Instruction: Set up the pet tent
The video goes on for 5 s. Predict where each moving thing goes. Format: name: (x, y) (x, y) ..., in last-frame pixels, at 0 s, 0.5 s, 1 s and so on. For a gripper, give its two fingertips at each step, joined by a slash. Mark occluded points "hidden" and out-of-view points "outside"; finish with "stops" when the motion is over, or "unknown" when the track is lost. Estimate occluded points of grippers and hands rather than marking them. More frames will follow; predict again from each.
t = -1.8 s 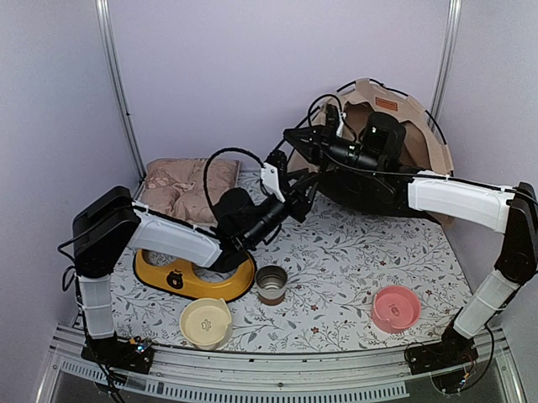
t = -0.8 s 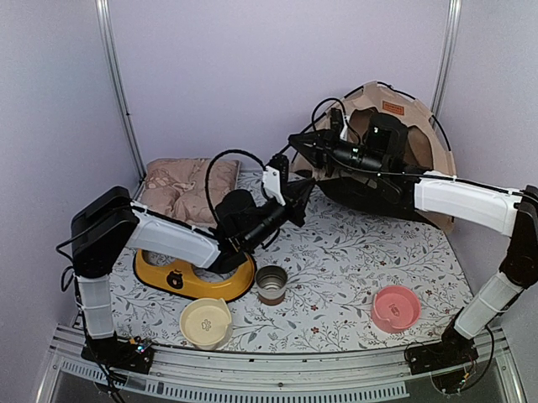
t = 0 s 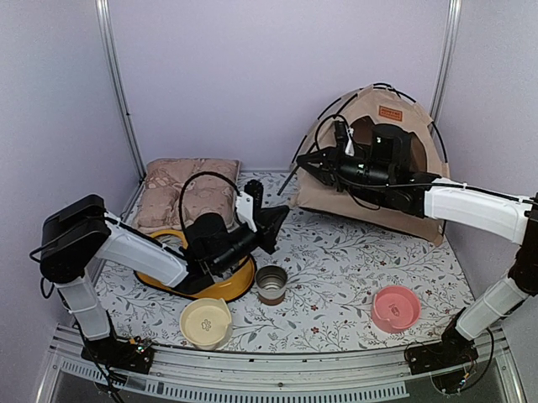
beige fabric pet tent: (373, 168) (384, 165) (380, 161) (372, 157) (372, 156) (372, 157) (372, 158) (368, 164) stops
robot's left gripper: (287, 209)/(287, 209) (282, 217)/(282, 217) (294, 195)/(305, 201) (293, 187)/(305, 194) (292, 183)/(303, 189) (292, 181)/(302, 186) (295, 182)/(295, 183) (276, 207)/(276, 207) (274, 209)/(275, 210) (275, 212)/(276, 212) (279, 213)/(280, 214)
robot's right gripper: (300, 159)/(301, 160) (314, 152)/(315, 153) (290, 130)/(290, 132) (279, 127)/(280, 128) (279, 127)/(279, 128) (279, 128)/(279, 129) (281, 130)/(282, 131) (298, 157)/(299, 158) (298, 160)/(299, 161) (298, 162)/(299, 163) (300, 165)/(301, 166)

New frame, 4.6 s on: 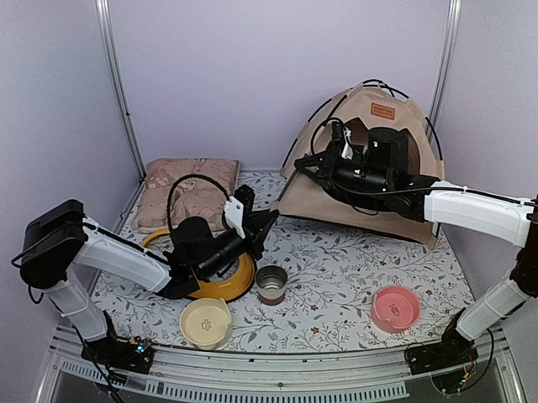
beige fabric pet tent: (367, 166) (369, 168) (372, 169) (377, 174) (376, 177) (366, 187) stops
robot's left gripper: (276, 212)/(277, 213) (279, 214)/(280, 214) (285, 214)/(285, 214) (287, 206)/(291, 209) (282, 189)/(292, 195) (254, 186)/(272, 192) (251, 190)/(271, 197) (230, 182)/(251, 186) (161, 184)/(186, 175) (142, 185)/(168, 174) (147, 193)/(166, 184)
robot's right gripper: (299, 163)/(300, 164) (301, 167)/(301, 168) (306, 172)/(307, 173) (308, 176)/(309, 177) (307, 192)/(308, 192) (294, 200)/(314, 204) (329, 167)/(355, 174) (367, 171)/(393, 182) (395, 180)/(420, 194) (392, 182)/(416, 194) (381, 184)/(405, 194)

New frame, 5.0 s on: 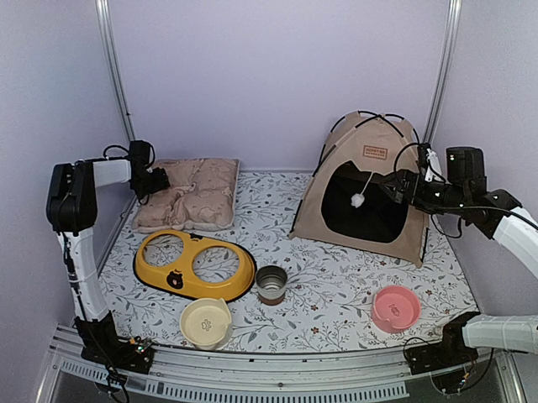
pink patterned cushion: (188, 194) (198, 173) (213, 148) (243, 169) (274, 190) (309, 223) (340, 254) (339, 243) (341, 241) stops
robot's left gripper: (149, 192)/(166, 184) (165, 158)/(165, 158) (182, 115)/(183, 115) (207, 134)/(207, 134) (244, 152)/(244, 152) (323, 203)/(323, 203) (347, 232)/(347, 232) (344, 210)/(346, 210) (336, 212)/(353, 214) (307, 198)/(330, 204) (291, 240)/(314, 251)
robot's right gripper: (380, 184)/(404, 194) (371, 181)/(394, 190) (363, 176)/(383, 185) (340, 184)/(354, 194) (341, 184)/(341, 185) (364, 199)/(365, 200) (365, 211)/(366, 211) (376, 200)/(377, 200) (385, 212)/(387, 212) (379, 210)/(392, 211) (372, 203)/(404, 207)

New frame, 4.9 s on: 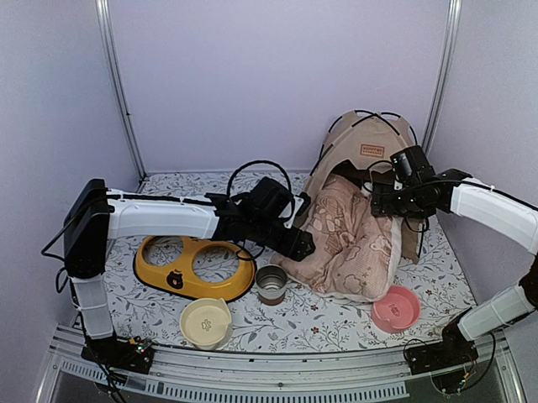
pink patterned cushion: (343, 242) (347, 245) (349, 246) (344, 245) (344, 228) (338, 225) (348, 221) (362, 213) (356, 211) stops
robot's left gripper: (291, 240)/(314, 250) (288, 239)/(310, 251) (279, 249)/(302, 261) (294, 250)/(304, 255) (316, 230)/(316, 230) (328, 213)/(328, 213) (330, 216)/(330, 217) (337, 204)/(337, 204) (331, 203)/(331, 203) (327, 200)/(327, 200) (329, 199)/(329, 199)
robot's right gripper: (371, 204)/(403, 208) (381, 213)/(414, 218) (384, 226)/(416, 233) (367, 257)/(394, 263) (372, 224)/(374, 225) (359, 220)/(361, 220) (370, 213)/(371, 213) (388, 201)/(392, 201) (366, 190)/(398, 193) (379, 214)/(413, 216) (386, 234)/(394, 235)

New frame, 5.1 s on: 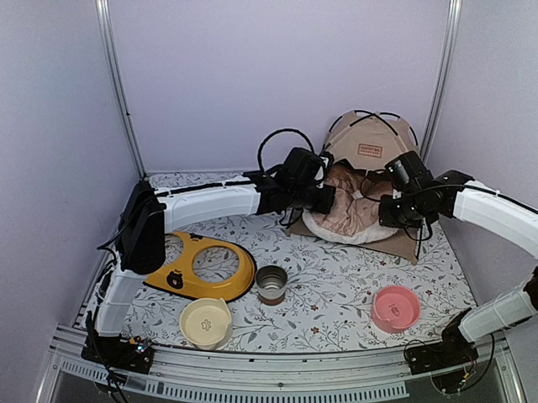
beige fabric pet tent: (360, 186) (358, 184) (354, 184) (354, 184) (354, 184) (354, 184) (346, 186) (343, 186) (341, 186) stops
pink patterned cushion: (356, 207) (353, 207) (352, 205) (351, 205) (351, 205) (353, 203) (351, 202) (348, 209) (346, 210) (342, 211) (340, 210)
robot's left gripper: (331, 198)/(331, 198) (337, 186)/(343, 187) (320, 168)/(337, 172) (273, 170)/(292, 172) (291, 189)/(304, 193) (302, 201)/(303, 201) (303, 215)/(304, 216) (294, 211)/(294, 211) (292, 210)/(292, 211) (286, 208)/(286, 208) (283, 207)/(283, 207)
robot's right gripper: (385, 218)/(387, 219) (390, 225)/(394, 225) (374, 206)/(402, 210) (369, 194)/(403, 197) (338, 212)/(370, 212) (331, 219)/(356, 218) (336, 191)/(339, 191) (329, 225)/(339, 224) (335, 197)/(360, 198) (355, 227)/(372, 228) (332, 220)/(359, 221)

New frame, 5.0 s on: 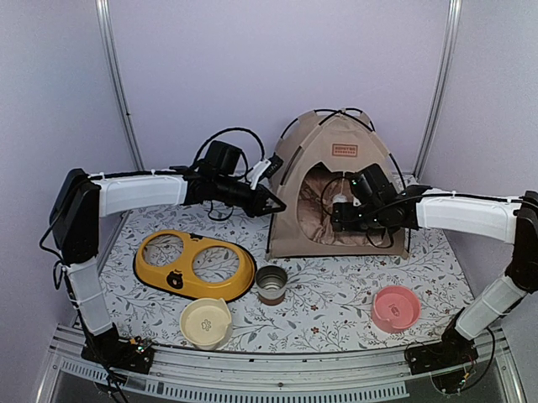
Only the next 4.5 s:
beige fabric pet tent: (337, 186) (337, 187) (338, 186) (346, 183) (353, 179) stops
pink patterned cushion: (340, 210) (340, 211) (340, 210) (350, 206) (358, 202) (364, 198) stops
robot's left gripper: (283, 207)/(283, 207) (282, 207)/(282, 208) (282, 208)/(282, 208) (294, 204)/(295, 205) (315, 205)/(316, 206) (320, 200)/(321, 200) (298, 192)/(312, 201) (256, 183)/(281, 193) (215, 236)/(241, 235) (213, 247)/(238, 240)
robot's right gripper: (332, 220)/(359, 221) (331, 242)/(361, 244) (349, 224)/(379, 228) (334, 221)/(367, 220) (358, 198)/(392, 202) (363, 198)/(396, 201) (356, 197)/(388, 200) (343, 205)/(375, 205) (338, 199)/(368, 200) (349, 178)/(379, 182)

